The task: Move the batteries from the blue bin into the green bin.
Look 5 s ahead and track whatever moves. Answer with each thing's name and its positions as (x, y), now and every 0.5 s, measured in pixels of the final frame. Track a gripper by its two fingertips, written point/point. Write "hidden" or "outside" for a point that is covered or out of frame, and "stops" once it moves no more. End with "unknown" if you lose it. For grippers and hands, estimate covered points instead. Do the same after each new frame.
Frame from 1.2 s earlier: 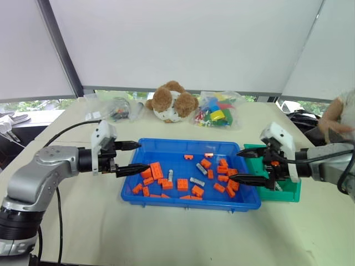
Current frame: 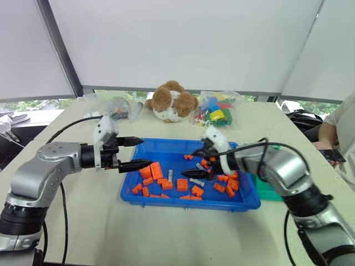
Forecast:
gray battery: (170, 175) (170, 174) (170, 172) (168, 170) (168, 170) (167, 170) (165, 169) (163, 168) (160, 168) (208, 153) (256, 163)
right gripper: (191, 154)/(181, 173) (181, 155)/(172, 175) (179, 153)/(169, 171) (177, 154)/(168, 172) (172, 159)/(164, 177) (170, 161)/(163, 179) (169, 162)/(162, 176) (165, 164)/(159, 174) (163, 166)/(160, 172) (211, 154)/(210, 158) (261, 149)/(253, 161)

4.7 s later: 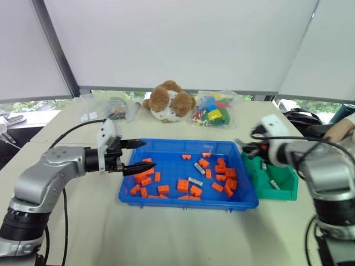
gray battery: (240, 144) (267, 176) hidden hidden hidden (266, 176) (267, 176) stops
gray battery: (195, 181) (194, 181) (195, 181) (194, 181) (193, 182) (207, 155) hidden hidden hidden hidden hidden
gray battery: (200, 168) (198, 168) (199, 168) (198, 168) (186, 172) (180, 173) (182, 173) (184, 172) (186, 172) (210, 163) (239, 153)
left gripper: (146, 143)/(156, 164) (153, 142)/(163, 163) (154, 143)/(163, 164) (152, 146)/(160, 168) stops
right gripper: (242, 146)/(242, 150) (273, 151)/(261, 168) (224, 159)/(212, 176) (204, 167)/(195, 184) (195, 175)/(190, 185) (208, 154)/(206, 159) (203, 151)/(200, 159) (193, 154)/(186, 167) (183, 157)/(173, 175) (206, 154)/(200, 169) (236, 149)/(234, 158)

